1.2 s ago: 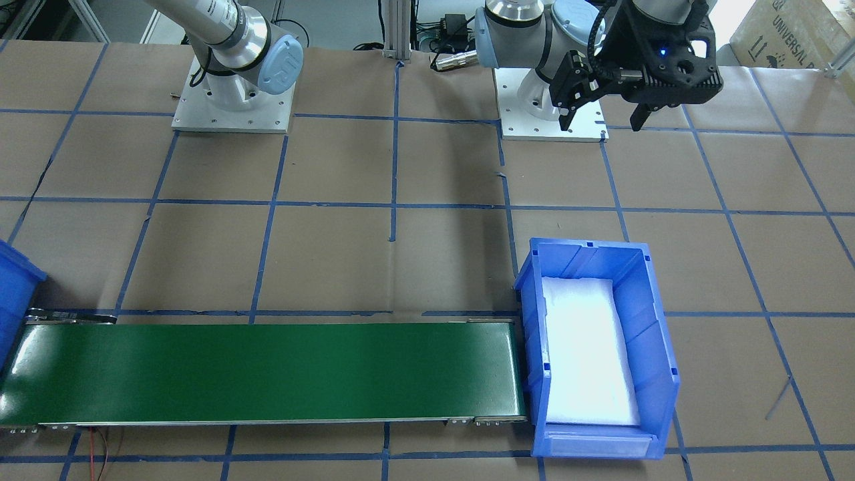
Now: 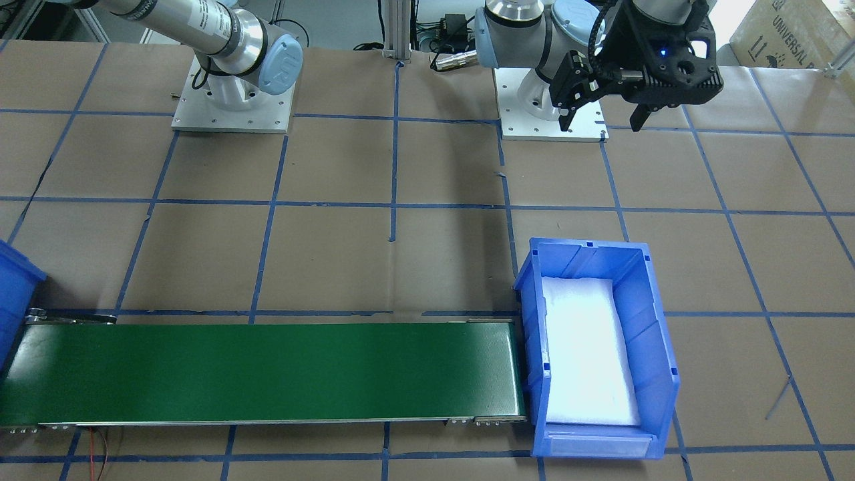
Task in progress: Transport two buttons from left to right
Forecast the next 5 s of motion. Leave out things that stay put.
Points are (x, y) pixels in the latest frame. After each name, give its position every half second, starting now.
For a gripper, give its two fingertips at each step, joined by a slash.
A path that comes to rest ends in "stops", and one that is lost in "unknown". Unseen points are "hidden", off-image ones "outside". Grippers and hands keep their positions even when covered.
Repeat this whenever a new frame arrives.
robot's right gripper: outside outside outside outside outside outside outside (43, 246)/outside (156, 242)/(75, 235) (227, 232)/(150, 221) (262, 226)/(187, 215)

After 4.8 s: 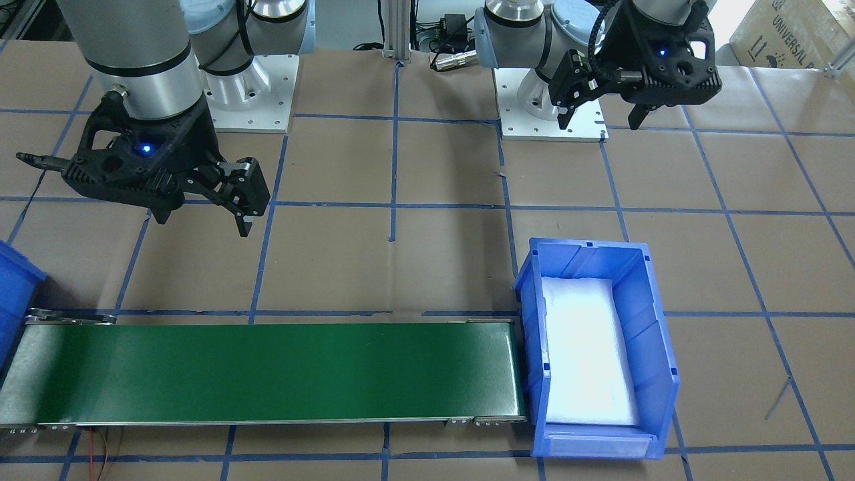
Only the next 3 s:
robot's right gripper: (246, 230)/(170, 218) (289, 221)/(215, 208) (280, 227)/(207, 214) (215, 240)/(142, 224) stops

